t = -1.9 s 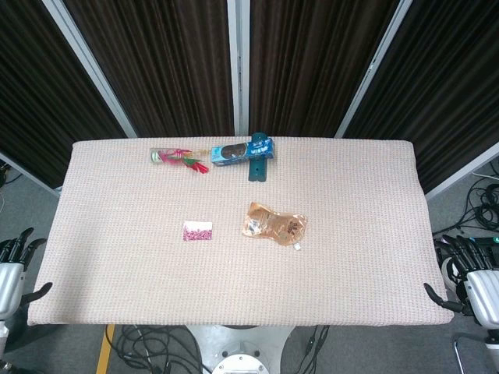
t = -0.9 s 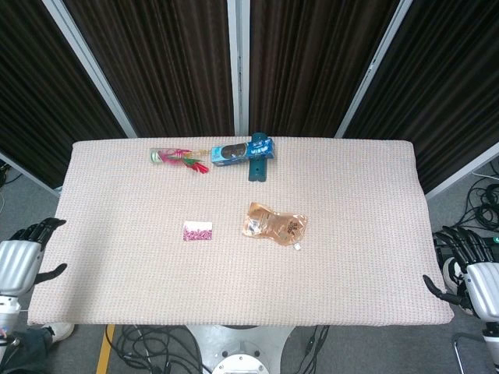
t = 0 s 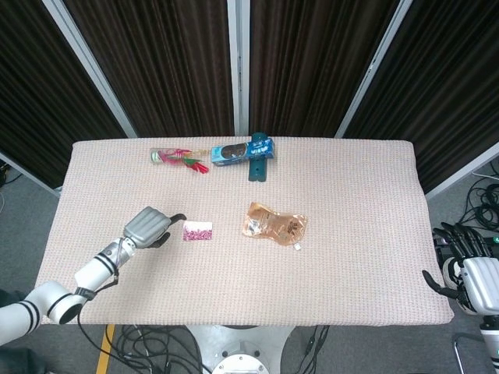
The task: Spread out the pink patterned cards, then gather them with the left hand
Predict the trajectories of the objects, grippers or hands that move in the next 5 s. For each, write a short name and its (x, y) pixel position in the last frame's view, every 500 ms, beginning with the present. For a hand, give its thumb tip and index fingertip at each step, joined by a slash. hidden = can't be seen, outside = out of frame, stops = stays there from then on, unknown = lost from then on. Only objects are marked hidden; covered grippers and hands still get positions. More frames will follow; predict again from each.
pink patterned card: (197, 231) (197, 231) (192, 231) (165, 237) (158, 239) stops
pink patterned card: hidden hidden (196, 231) (191, 232) (190, 232) (190, 232) (191, 236) (194, 247) (196, 252) stops
left robot hand: (169, 233)/(186, 219) (186, 238)/(202, 225) (183, 241)/(198, 229) (157, 247)/(172, 235) (163, 241)/(177, 228) (174, 237)/(187, 224) (176, 245)/(190, 232) (178, 257)/(192, 245) (180, 262)/(193, 248) (181, 252)/(194, 237) (184, 247)/(196, 228)
right robot hand: (423, 270)/(434, 229) (424, 270)/(434, 229) (425, 270)/(436, 230) (426, 270)/(436, 230) (427, 270)/(437, 230) (428, 271)/(439, 230) (430, 272)/(440, 231) stops

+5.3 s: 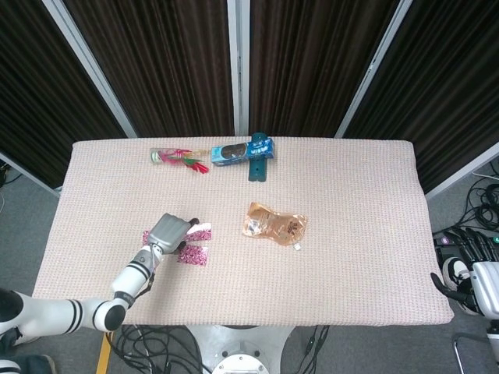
pink patterned card: (197, 231) (197, 231) (197, 231) (197, 231) (193, 228) (184, 223) (158, 239) stops
left robot hand: (186, 244)/(198, 222) (189, 245)/(199, 218) (192, 244)/(200, 220) (192, 244)/(199, 221) (188, 241)/(195, 220) (178, 235)/(184, 213) (151, 251)/(156, 230) (150, 250)/(155, 229) (151, 250)/(157, 228) (162, 253)/(171, 227) (179, 261)/(190, 236)

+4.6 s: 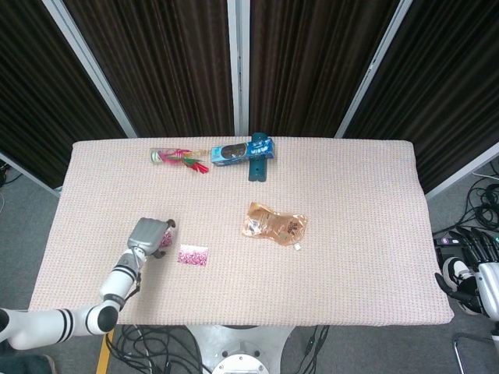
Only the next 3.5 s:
pink patterned card: (193, 255) (193, 255) (193, 255) (192, 252) (181, 239) (162, 237) (157, 238) (157, 238)
left robot hand: (165, 253)/(174, 227) (182, 263)/(194, 238) (185, 265)/(195, 242) (187, 264)/(194, 243) (174, 251)/(180, 230) (154, 249)/(158, 228) stops

